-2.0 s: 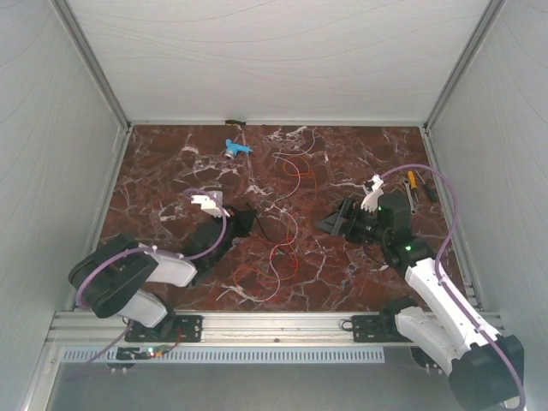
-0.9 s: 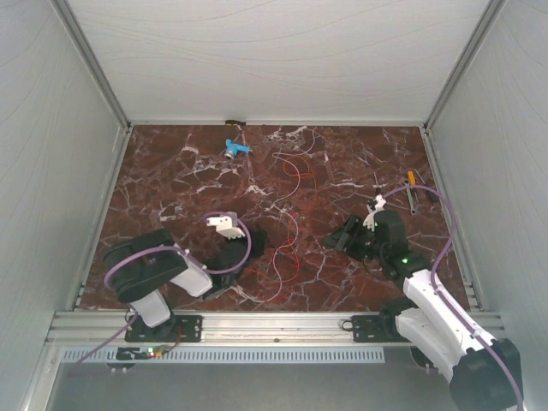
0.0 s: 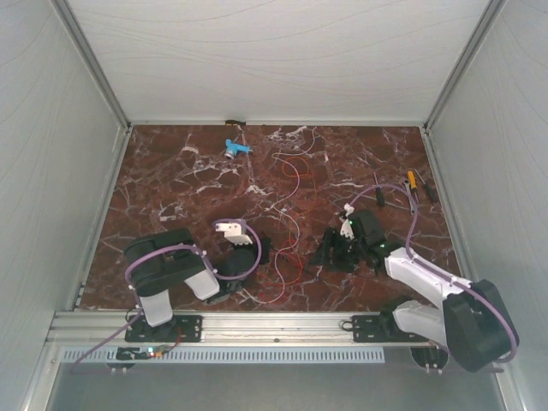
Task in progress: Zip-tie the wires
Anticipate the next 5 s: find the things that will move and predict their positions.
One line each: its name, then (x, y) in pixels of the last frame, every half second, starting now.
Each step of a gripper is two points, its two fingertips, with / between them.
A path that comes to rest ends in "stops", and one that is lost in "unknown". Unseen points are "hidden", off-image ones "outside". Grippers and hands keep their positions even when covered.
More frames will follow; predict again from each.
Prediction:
black zip tie: (283, 255) (284, 256) (285, 257) (286, 258) (288, 257) (290, 257) (286, 256) (282, 254) (276, 256) (287, 261) (290, 266)
robot's left gripper: (269, 238)/(270, 238) (269, 238)/(270, 238) (270, 238)/(271, 238) (273, 238)/(273, 238) (281, 239)/(282, 239) (290, 246)/(290, 247) (289, 248)/(290, 248) (276, 244)/(277, 244) (264, 242)/(265, 242) (276, 245)/(277, 245) (276, 244)/(276, 244)
robot's right gripper: (310, 263)/(324, 267) (307, 270)/(315, 273) (307, 273)/(310, 275) (307, 272)/(308, 273) (303, 263)/(304, 264) (294, 258)/(295, 258) (290, 251)/(291, 251) (283, 250)/(284, 250) (287, 255)/(289, 255) (292, 264)/(306, 267) (302, 256)/(318, 247)

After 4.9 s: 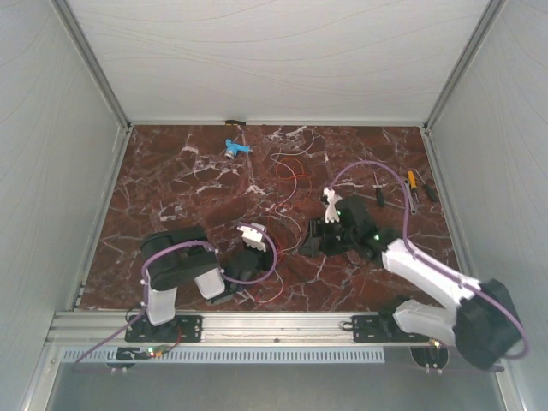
robot's left gripper: (276, 245)/(276, 245) (278, 243)/(278, 244) (282, 246)/(283, 247) (274, 235)/(274, 235) (278, 238)/(278, 238) (280, 238)/(280, 238) (280, 239)/(280, 240) (281, 240)/(282, 240) (283, 241)/(283, 242) (283, 242)/(284, 242) (289, 243)/(289, 243)
robot's right gripper: (300, 252)/(316, 249) (294, 226)/(311, 198) (307, 228)/(319, 200) (316, 280)/(309, 250) (306, 282)/(298, 252) (303, 291)/(291, 261) (297, 292)/(285, 263) (295, 296)/(282, 268) (280, 291)/(271, 262) (286, 287)/(280, 257) (292, 280)/(293, 249)

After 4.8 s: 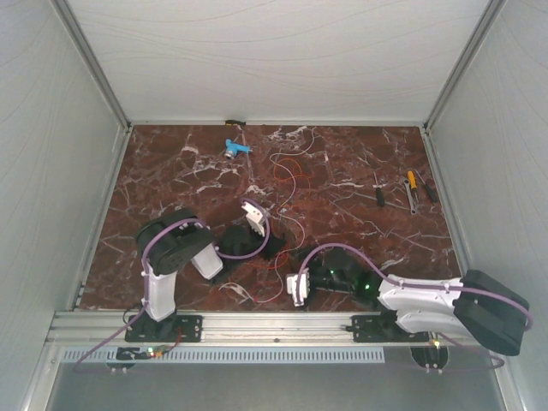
robot's right gripper: (290, 285)/(288, 254) (299, 274)/(301, 243) (293, 270)/(300, 239) (313, 235)/(336, 239) (304, 282)/(316, 290) (296, 286)/(303, 291) (294, 281)/(296, 282) (293, 287)/(298, 291) (293, 288)/(294, 288) (292, 272)/(293, 273) (287, 266)/(288, 267)

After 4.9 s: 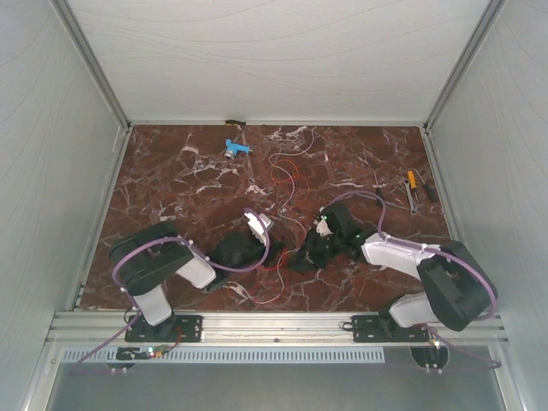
black zip tie: (286, 260) (284, 258) (284, 259) (288, 262) (292, 265) (294, 266) (296, 268) stops
robot's left gripper: (285, 244)/(286, 244) (285, 244)/(285, 245) (284, 244)/(284, 245) (285, 245)/(285, 245) (287, 249)/(288, 250) (287, 255)/(287, 256) (290, 256)/(291, 257) (294, 254)/(294, 255) stops
robot's right gripper: (287, 267)/(288, 268) (283, 263)/(284, 264) (286, 268)/(287, 269) (292, 273)/(294, 274) (300, 274)/(301, 275) (304, 275)/(305, 276) (308, 277)/(309, 278) stops

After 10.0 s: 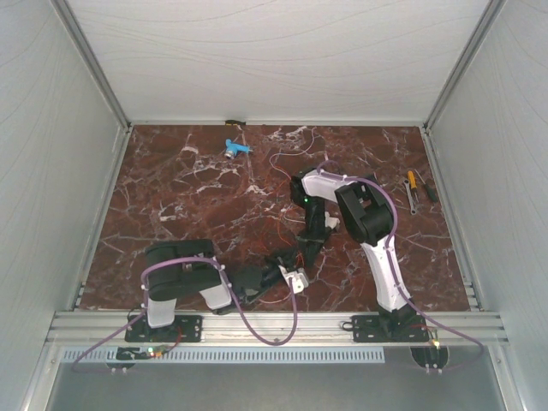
black zip tie: (301, 259) (304, 255) (316, 250) (332, 244) (340, 242) stops
bundle of red, orange and white wires: (289, 225) (290, 224) (295, 223) (302, 220) (306, 219) stops
robot's left gripper: (297, 246)/(298, 247) (299, 244)/(299, 245) (312, 240)/(313, 241) (327, 233)/(327, 234) (333, 230)/(333, 231) (334, 228)/(334, 228) (335, 228)/(335, 229) (336, 230)/(336, 230) (336, 232)/(337, 233) (333, 232)/(334, 232) (335, 228)/(335, 229)
robot's right gripper: (310, 268)/(311, 268) (315, 262)/(316, 263) (325, 259)/(326, 260) (344, 251)/(346, 251) (350, 250)/(352, 250) stops

